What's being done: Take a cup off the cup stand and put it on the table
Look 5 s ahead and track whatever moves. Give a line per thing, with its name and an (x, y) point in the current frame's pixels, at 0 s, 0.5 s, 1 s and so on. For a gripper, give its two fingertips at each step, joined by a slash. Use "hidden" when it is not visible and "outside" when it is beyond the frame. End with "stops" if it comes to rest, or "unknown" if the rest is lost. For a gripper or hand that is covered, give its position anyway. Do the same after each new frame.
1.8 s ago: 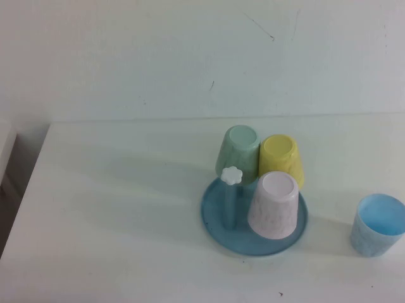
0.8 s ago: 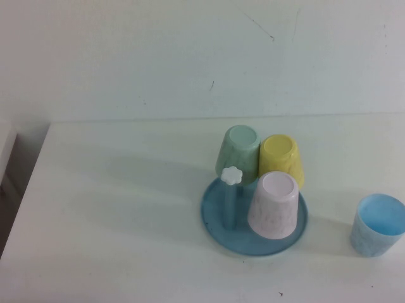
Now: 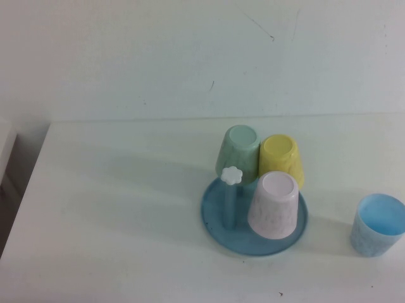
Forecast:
pink cup: (274, 206) (274, 206) (274, 206) (274, 206) (274, 206) (274, 206) (275, 207) (277, 196) (281, 179) (313, 197) (350, 205)
robot's right gripper: outside outside outside (316, 202)/(331, 185) (266, 186)/(295, 165) (259, 196)/(287, 171) (258, 202)/(287, 177) (261, 206)/(290, 182) (262, 202)/(287, 182) (294, 143)/(325, 118) (358, 219)/(376, 223)

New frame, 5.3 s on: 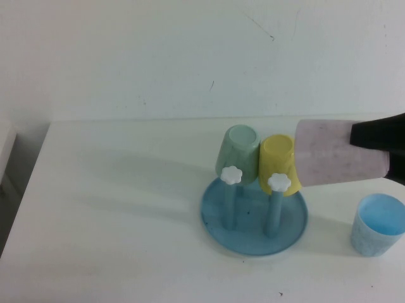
pink cup: (340, 152) (326, 147) (323, 159) (324, 168) (324, 171) (325, 175) (325, 172) (325, 170) (324, 166) (324, 161) (326, 162)
robot's left gripper: outside outside outside (67, 266)/(67, 266) (184, 207)/(187, 207) (266, 185)/(279, 191) (293, 178)/(313, 187) (311, 180)/(334, 192) (343, 180)/(351, 184) (346, 184)/(353, 187) (351, 184)/(353, 186)
robot's right gripper: (353, 137)/(356, 159) (343, 106)/(338, 141) (336, 140)/(338, 168) (335, 157)/(340, 175) (335, 161)/(340, 176) (335, 162)/(340, 175) (335, 162)/(341, 174) (334, 164)/(340, 175) (336, 162)/(340, 172) (336, 164)/(339, 171) (336, 155)/(339, 157)

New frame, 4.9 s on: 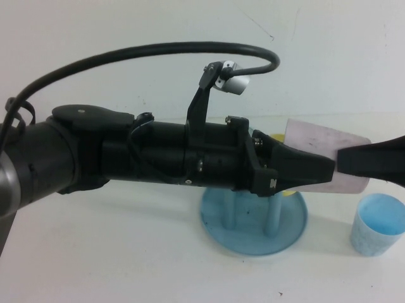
pink cup: (325, 158) (331, 177) (225, 188) (143, 205) (152, 234) (157, 240) stops
robot's left gripper: (348, 185)/(353, 188) (353, 201)/(353, 202) (202, 216)/(203, 217) (161, 229)/(161, 230) (166, 258)/(170, 263) (165, 219)/(183, 241) (163, 159)/(164, 160) (119, 224)/(119, 224) (98, 263)/(98, 263) outside outside
robot's right gripper: (336, 162)/(339, 164) (355, 125)/(358, 132) (380, 137)/(388, 139) (380, 141)/(388, 142) (380, 142)/(388, 143) (380, 142)/(388, 144) (390, 146)/(393, 145) outside outside outside outside

